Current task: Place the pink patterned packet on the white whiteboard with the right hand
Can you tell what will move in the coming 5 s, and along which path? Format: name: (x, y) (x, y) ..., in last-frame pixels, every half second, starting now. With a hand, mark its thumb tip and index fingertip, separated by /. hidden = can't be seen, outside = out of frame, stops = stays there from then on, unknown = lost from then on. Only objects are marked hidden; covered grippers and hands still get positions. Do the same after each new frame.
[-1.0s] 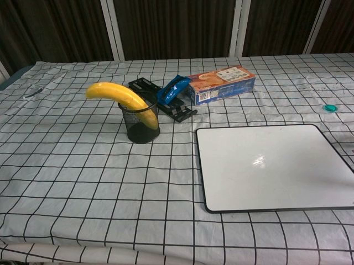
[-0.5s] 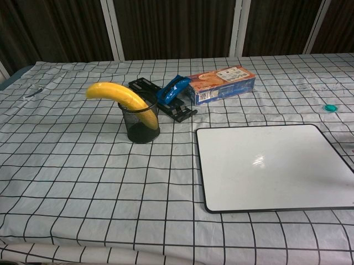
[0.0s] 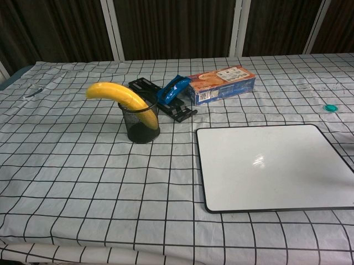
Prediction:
pink patterned packet: hidden (351, 126) (314, 139) (293, 151) stops
round teal magnet: (330, 108) (330, 108) (330, 108) (330, 108) (330, 108) (330, 108) (331, 109) (337, 111) (340, 116) stops
right robot hand: outside (353, 145)/(350, 120) (327, 155)/(301, 125) (326, 152)/(296, 114) outside (347, 118)/(335, 97) (344, 122)/(331, 101) (345, 125)/(333, 107) (353, 130)/(347, 116) (353, 126)/(344, 111) (345, 127)/(334, 112)

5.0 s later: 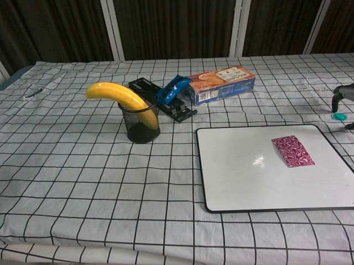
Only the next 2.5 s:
round teal magnet: (340, 116) (341, 119) (343, 123) (342, 118) (305, 125) (291, 147)
right robot hand: (345, 127)/(334, 112) (348, 128)/(341, 115) (346, 128)/(342, 119) (344, 123)/(340, 114) (308, 131)/(301, 121) (298, 150)/(288, 139)

